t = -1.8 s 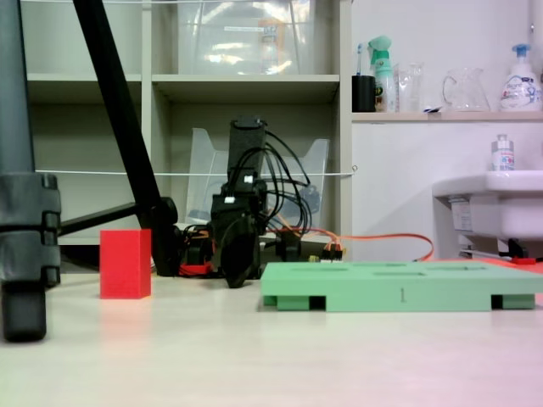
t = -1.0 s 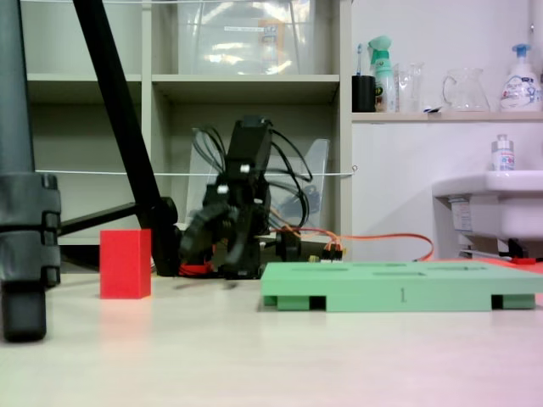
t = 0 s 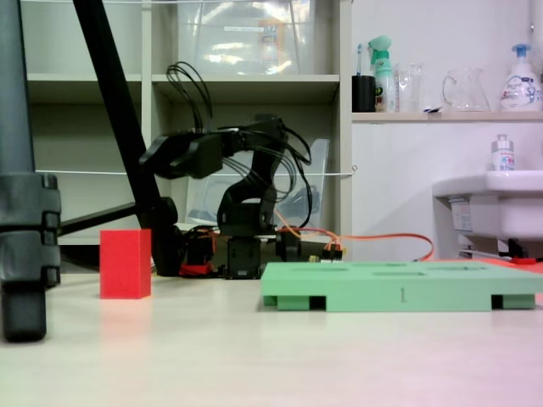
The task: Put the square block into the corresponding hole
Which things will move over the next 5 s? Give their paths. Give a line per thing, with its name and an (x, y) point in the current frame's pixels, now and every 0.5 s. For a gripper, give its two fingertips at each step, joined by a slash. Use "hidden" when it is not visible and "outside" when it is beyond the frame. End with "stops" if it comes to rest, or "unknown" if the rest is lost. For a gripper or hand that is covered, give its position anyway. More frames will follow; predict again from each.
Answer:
red square block: (126, 264) (126, 264) (126, 264) (125, 264) (125, 264) (125, 263) (121, 260) (132, 256) (190, 229) (279, 191) (350, 195)
gripper: (142, 167)/(160, 168) (149, 191)/(192, 194) (145, 206)/(191, 217) (104, 213)/(154, 224) (94, 236)/(144, 244) (91, 255)/(142, 262) (104, 269)/(144, 275) (109, 266)/(143, 272) (165, 230)/(197, 234) (269, 183)/(301, 177) (321, 193)/(354, 186)

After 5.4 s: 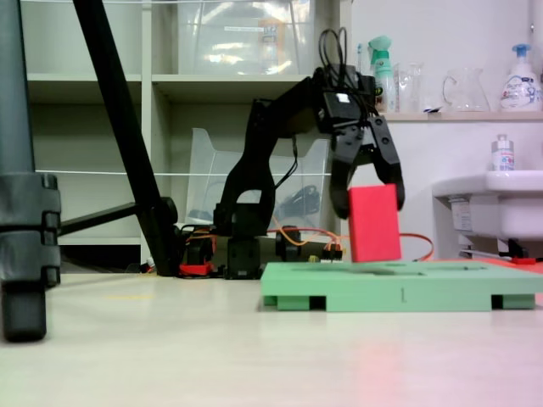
red square block: (374, 223) (398, 231) (398, 231) (398, 232) (396, 235) (397, 237) (399, 239) (400, 246) (402, 267) stops
gripper: (350, 212)/(385, 204) (375, 219)/(409, 210) (380, 223)/(415, 214) (379, 221)/(414, 213) (370, 217)/(405, 208) (377, 227)/(413, 218) (381, 226)/(416, 218) (383, 231)/(418, 223) (382, 269)/(425, 259) (366, 209)/(421, 200) (196, 95)/(249, 120)

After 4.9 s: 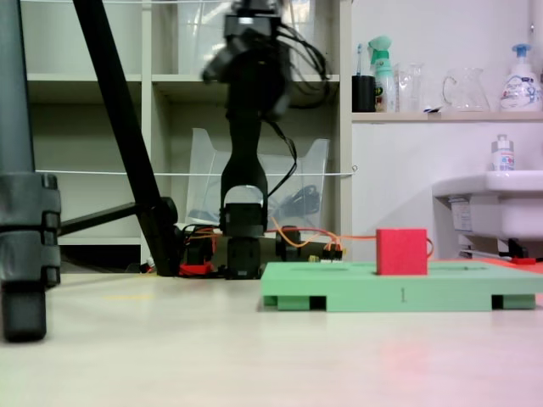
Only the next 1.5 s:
gripper: (238, 90)/(292, 108) (189, 154)/(207, 189) (225, 258)/(232, 285) (226, 267)/(233, 291)

